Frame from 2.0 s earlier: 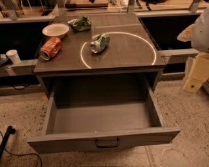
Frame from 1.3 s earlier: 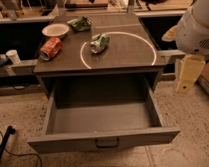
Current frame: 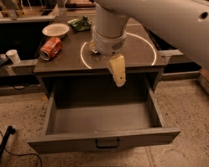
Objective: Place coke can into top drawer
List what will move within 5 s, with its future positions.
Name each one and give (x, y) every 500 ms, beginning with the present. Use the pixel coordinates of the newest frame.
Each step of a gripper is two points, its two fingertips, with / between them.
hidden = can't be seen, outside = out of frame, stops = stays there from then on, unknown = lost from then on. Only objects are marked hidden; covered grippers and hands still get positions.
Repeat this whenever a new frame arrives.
robot gripper with yellow fingers: (89, 48)/(120, 86) (84, 42)/(120, 74) (79, 42)/(120, 70) (75, 42)/(118, 65) (66, 36)/(110, 53) (53, 35)/(98, 49) (42, 39)/(87, 49) (40, 41)/(78, 49) (38, 42)/(70, 50) (39, 45)/(66, 52) (41, 47)/(63, 54)

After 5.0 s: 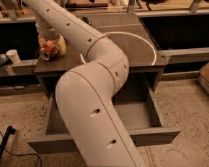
red coke can: (51, 49) (55, 49) (57, 49) (58, 46) (62, 56) (67, 71) (70, 83) (72, 94) (78, 108) (82, 114) (84, 117)
robot gripper with yellow fingers: (41, 47)/(63, 54) (46, 47)/(63, 54) (49, 46)/(66, 55) (49, 44)/(67, 54) (51, 53)/(71, 62) (56, 68)/(76, 74) (59, 80)/(79, 84) (62, 91)/(82, 95) (69, 105)/(88, 108) (73, 110)/(91, 113) (75, 113)/(94, 116)

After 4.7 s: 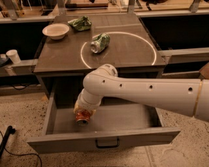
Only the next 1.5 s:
red coke can: (84, 116) (85, 117) (86, 118) (87, 119)
robot gripper with yellow fingers: (75, 112)/(92, 115) (75, 114)/(94, 116) (76, 115)/(96, 117) (76, 116)/(97, 117)

